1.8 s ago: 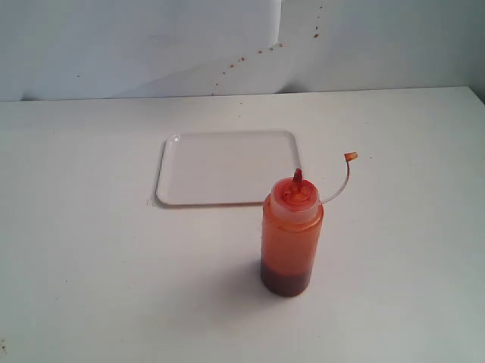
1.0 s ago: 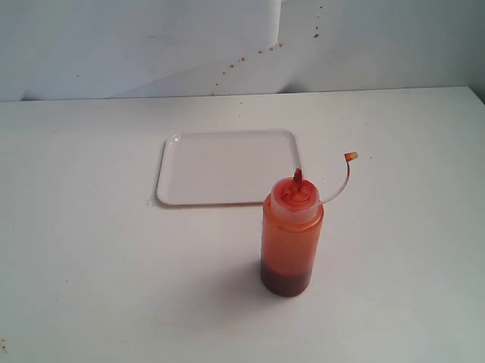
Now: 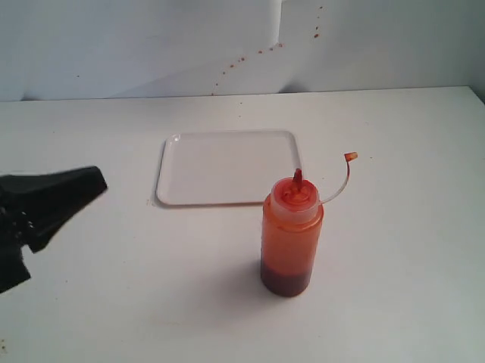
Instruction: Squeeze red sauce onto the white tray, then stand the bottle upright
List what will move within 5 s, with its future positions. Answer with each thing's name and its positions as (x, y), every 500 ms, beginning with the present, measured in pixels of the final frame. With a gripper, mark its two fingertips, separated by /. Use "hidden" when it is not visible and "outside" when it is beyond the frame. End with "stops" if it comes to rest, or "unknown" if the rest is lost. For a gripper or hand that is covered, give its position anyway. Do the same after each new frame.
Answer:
robot's left gripper: (102, 172)/(102, 172) (183, 251)/(183, 251) (200, 242)/(201, 247) (183, 203)/(211, 264) (201, 210)/(228, 268) (225, 198)/(249, 260) (247, 194)/(268, 255) (250, 185)/(267, 253) (238, 203)/(256, 265) (251, 206)/(270, 266) (260, 211)/(276, 272)

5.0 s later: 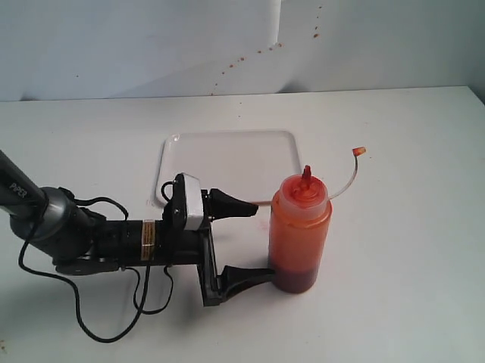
red sauce squeeze bottle: (299, 235) (299, 235) (301, 233) (307, 230) (313, 227) (304, 176) (268, 118) (206, 79) (180, 82) (170, 73) (164, 75)
robot's left gripper: (260, 211)/(276, 272) (274, 215)/(286, 271) (305, 224)/(318, 286) (306, 218)/(322, 278) (319, 230)/(330, 271) (317, 210)/(328, 253) (283, 111)/(298, 155) (208, 85)/(225, 117) (192, 100)/(207, 133) (148, 95)/(172, 125) (154, 44)/(159, 87)
robot's right gripper: outside outside outside outside outside outside outside outside outside outside (457, 78)/(457, 78)

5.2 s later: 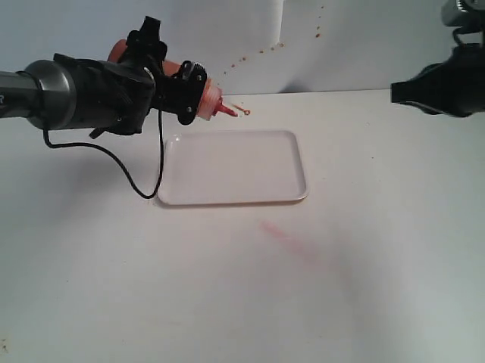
red sauce squeeze bottle: (164, 81) (170, 77) (197, 57) (195, 57) (201, 57) (206, 59) (211, 61) (213, 61) stops
robot's left gripper: (150, 49)/(141, 89) (186, 43)/(153, 68) (203, 11)/(167, 36) (203, 11)/(166, 35) (213, 14)/(175, 37) (225, 17)/(186, 39) (225, 18)/(186, 39) (227, 18)/(188, 40) stops
robot's right gripper: (403, 93)/(403, 93) (301, 79)/(338, 62) (285, 54)/(310, 51) (260, 54)/(285, 50) (237, 81)/(262, 70) (218, 87)/(243, 72) (215, 91)/(230, 76) (216, 91)/(231, 76) (242, 84)/(260, 67) (230, 88)/(247, 71) (228, 88)/(240, 74)

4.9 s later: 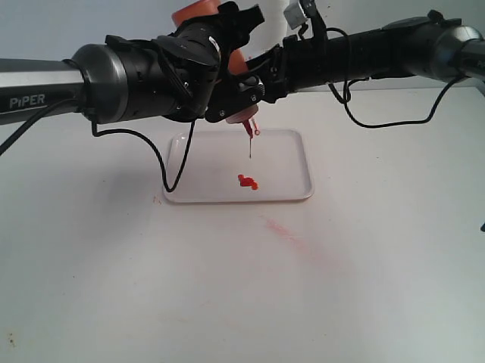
red sauce squeeze bottle: (215, 61) (210, 58) (197, 53) (199, 57) (200, 59) (198, 59) (193, 64) (190, 71) (180, 84) (167, 77) (173, 50)
robot's left gripper: (230, 18)/(191, 40) (223, 15)/(185, 38) (199, 6)/(167, 36) (180, 21)/(171, 65) (177, 25)/(170, 70) (170, 30)/(174, 75) (153, 44)/(174, 84) (155, 65)/(187, 99) (146, 96)/(187, 120) (143, 100)/(188, 111) (154, 94)/(200, 102)
robot's right gripper: (226, 89)/(239, 75) (240, 82)/(258, 64) (297, 51)/(316, 39) (320, 76)/(320, 76) (327, 107)/(327, 107) stops

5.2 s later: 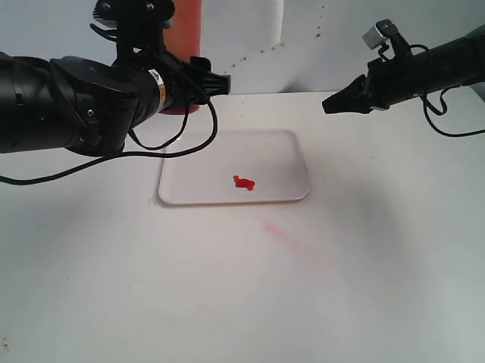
red sauce squeeze bottle: (176, 39) (231, 54) (235, 81) (239, 107) (254, 155) (265, 192) (261, 181) (254, 168) (246, 163) (228, 153) (219, 150)
robot's left gripper: (160, 71)/(206, 73) (220, 87)/(263, 94) (214, 86)/(258, 108) (249, 135)/(285, 177) (271, 182)/(295, 249) (288, 213)/(309, 274) (278, 192)/(305, 238) (275, 180)/(305, 219) (260, 181)/(292, 215) (245, 167)/(279, 198) (237, 163)/(271, 194)
robot's right gripper: (327, 107)/(327, 107) (327, 107)/(327, 107) (327, 107)/(327, 107) (327, 107)/(327, 107) (324, 110)/(324, 110) (309, 134)/(309, 134) (305, 125)/(305, 125) (308, 119)/(308, 119) (268, 171)/(280, 119) (277, 177)/(286, 124) (261, 167)/(274, 117)

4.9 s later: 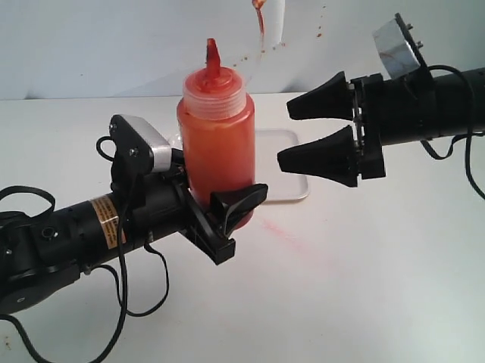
red sauce squeeze bottle: (218, 147) (224, 159) (232, 165) (233, 166) (235, 168) (239, 168) (245, 173) (256, 218) (267, 263) (257, 288) (259, 267)
robot's left gripper: (234, 159)/(269, 189) (239, 168)/(272, 200) (247, 172)/(279, 208) (247, 174)/(279, 210) (247, 177)/(278, 213) (240, 168)/(287, 223) (212, 188)/(261, 238) (164, 167)/(220, 235) (90, 129)/(162, 199) stops
robot's right gripper: (271, 162)/(284, 114) (229, 192)/(239, 134) (198, 198)/(212, 135) (202, 189)/(210, 146) (203, 190)/(211, 147) (205, 191)/(214, 148) (213, 182)/(225, 142) (245, 183)/(254, 145) (256, 262)/(262, 220) (232, 308)/(242, 260) (231, 284)/(249, 242)

